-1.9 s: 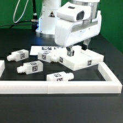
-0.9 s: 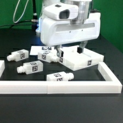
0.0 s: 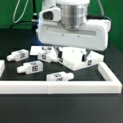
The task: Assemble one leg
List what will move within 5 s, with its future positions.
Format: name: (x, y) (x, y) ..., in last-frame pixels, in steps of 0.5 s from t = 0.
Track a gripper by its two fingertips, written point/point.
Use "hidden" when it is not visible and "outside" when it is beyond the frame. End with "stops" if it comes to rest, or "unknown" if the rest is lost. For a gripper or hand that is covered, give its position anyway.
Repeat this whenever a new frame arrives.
white table leg: (60, 77) (60, 77) (59, 77) (59, 77) (58, 63) (56, 49) (48, 41) (46, 41) (41, 40) (38, 44) (35, 48)
gripper: (62, 58)/(82, 62) (58, 64)/(77, 67) (49, 73)/(66, 77) (51, 76)/(66, 81) (54, 67)/(62, 68) (54, 46)/(61, 47) (44, 44)/(52, 44) (46, 41)/(53, 41) (35, 39)/(41, 40) (34, 41)/(40, 41) (33, 48)/(39, 49)

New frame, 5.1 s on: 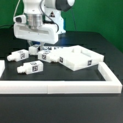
white square tabletop: (77, 57) (77, 57) (77, 57) (77, 57) (77, 57) (77, 57) (77, 57) (77, 57) (76, 56) (76, 57) (77, 60)
white table leg: (47, 57) (47, 57) (47, 57) (47, 57) (47, 57) (47, 57) (47, 57) (46, 57) (44, 57) (43, 57) (42, 57)
gripper: (33, 49)/(39, 50) (34, 47)/(44, 48) (40, 40)/(56, 39) (39, 40)/(54, 38) (49, 44)/(59, 40) (56, 54)/(68, 50) (57, 57)/(69, 53) (59, 66)/(71, 62) (64, 64)/(66, 64) (56, 55)/(57, 55) (53, 57)/(54, 56)

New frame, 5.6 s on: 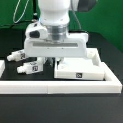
white square tabletop: (78, 63) (79, 67) (82, 73) (84, 74) stops
gripper: (54, 66)/(55, 66) (56, 69)/(58, 69) (56, 78)/(58, 78) (58, 78)/(60, 78) (54, 63)/(72, 62) (55, 56)/(74, 55) (41, 43)/(58, 44) (41, 43)/(58, 44) (33, 42)/(48, 43) (28, 45)/(43, 46) (29, 48)/(44, 49)

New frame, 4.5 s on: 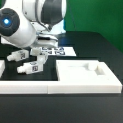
white table leg: (36, 50) (36, 50) (37, 50) (45, 39) (57, 34) (71, 32) (77, 36) (89, 43) (95, 50) (101, 57) (106, 62)
gripper: (28, 45)/(43, 46) (29, 48)/(44, 49) (32, 48)/(41, 49) (38, 40)/(45, 40) (49, 37)/(57, 38) (66, 27)/(75, 27) (71, 25)/(80, 25) (89, 31)/(99, 31) (91, 37)/(100, 37) (98, 48)/(107, 48) (101, 51)/(110, 51)

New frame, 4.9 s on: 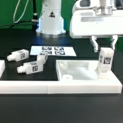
white table leg: (106, 62) (108, 63) (106, 63) (103, 66) (102, 68) (101, 68) (100, 68) (101, 69) (102, 69) stops
white square tabletop: (84, 74) (84, 74) (84, 74) (83, 73) (82, 73) (82, 73) (82, 73) (82, 73) (82, 73) (82, 73) (83, 74)
gripper: (101, 51)/(110, 51) (103, 52)/(111, 52) (101, 52)/(109, 52) (99, 56)/(107, 56) (98, 57)/(106, 57) (85, 55)/(106, 54) (91, 61)/(113, 61) (91, 66)/(113, 66) (96, 65)/(109, 65) (96, 64)/(109, 67) (101, 64)/(108, 68)

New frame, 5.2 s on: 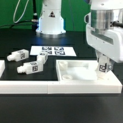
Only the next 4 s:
gripper: (101, 64)/(108, 68) (100, 63)/(120, 68) (95, 65)/(115, 63) (97, 66)/(111, 61) (97, 66)/(105, 63) (98, 65)/(106, 65) (101, 65)/(110, 67) (102, 65)/(110, 67) (108, 65)/(110, 68)

